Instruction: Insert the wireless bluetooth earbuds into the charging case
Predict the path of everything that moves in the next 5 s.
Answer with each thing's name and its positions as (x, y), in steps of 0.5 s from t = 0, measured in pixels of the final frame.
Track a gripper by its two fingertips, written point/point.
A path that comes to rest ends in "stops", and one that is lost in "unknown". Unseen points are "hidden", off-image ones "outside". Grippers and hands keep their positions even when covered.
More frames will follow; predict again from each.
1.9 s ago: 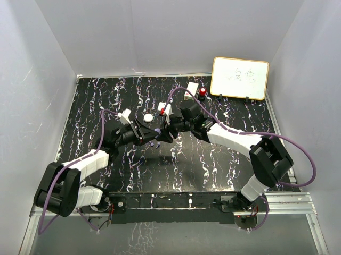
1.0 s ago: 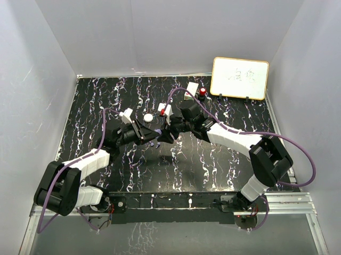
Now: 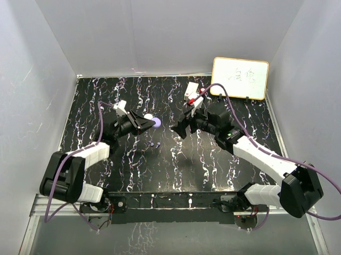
robot's right gripper: (171, 127)/(184, 114) (170, 124)/(186, 119) (166, 119)/(181, 114) (162, 124)/(177, 120) (161, 124)/(175, 120) (161, 123)/(176, 120) (164, 131)/(179, 128) (169, 131)/(185, 128) (169, 123)/(186, 120) (164, 127)/(180, 122) (162, 128)/(179, 123)

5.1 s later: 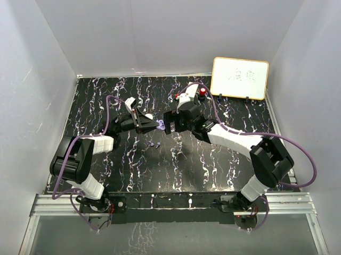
purple charging case: (160, 125) (151, 122) (143, 129) (140, 129) (138, 131) stops
robot's left gripper: (160, 125)/(160, 124) (151, 123)/(150, 121) (142, 130)/(142, 128) (138, 131)/(138, 130) stops
robot's right gripper: (162, 127)/(179, 123) (171, 128)/(189, 124) (161, 144)/(176, 138) (156, 147)/(171, 141) (155, 147)/(170, 140) (156, 145)/(172, 139) (160, 145)/(176, 139) (160, 149)/(174, 141) (157, 148)/(166, 142) (158, 147)/(165, 142) (158, 145)/(163, 142)

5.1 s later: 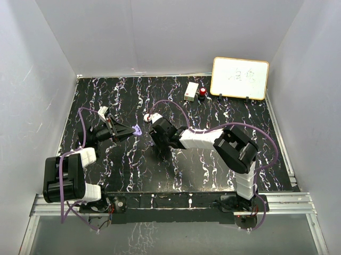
purple charging case: (136, 130) (136, 130) (136, 129) (141, 129) (150, 131) (154, 130) (156, 130) (156, 130) stops
purple earbud: hidden hidden hidden hidden (166, 117) (164, 122) (162, 127) (160, 128) stops
robot's left gripper: (135, 131)/(135, 130) (135, 131)/(135, 129) (135, 131)/(135, 129) (140, 129)/(139, 127) (149, 131)/(149, 128) (153, 131)/(153, 129) (155, 129)/(155, 127) (155, 131)/(155, 129) stops
robot's right gripper: (157, 145)/(163, 142) (158, 144)/(161, 142) (159, 140)/(162, 138) (165, 115)/(168, 113) (165, 118)/(167, 116) (162, 123)/(163, 120) (161, 128)/(161, 125) (159, 129)/(160, 125) stops

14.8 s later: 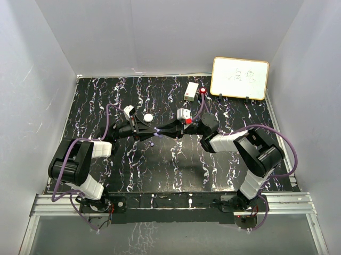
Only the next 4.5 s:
robot's right gripper: (157, 132)/(157, 128) (157, 132)/(157, 128) (157, 131)/(157, 128) (157, 131)/(157, 127) (157, 129)/(158, 126) (158, 130)/(158, 126) (158, 129)/(158, 126) (158, 130)/(158, 124) (159, 129)/(160, 122) (163, 126)/(165, 117)

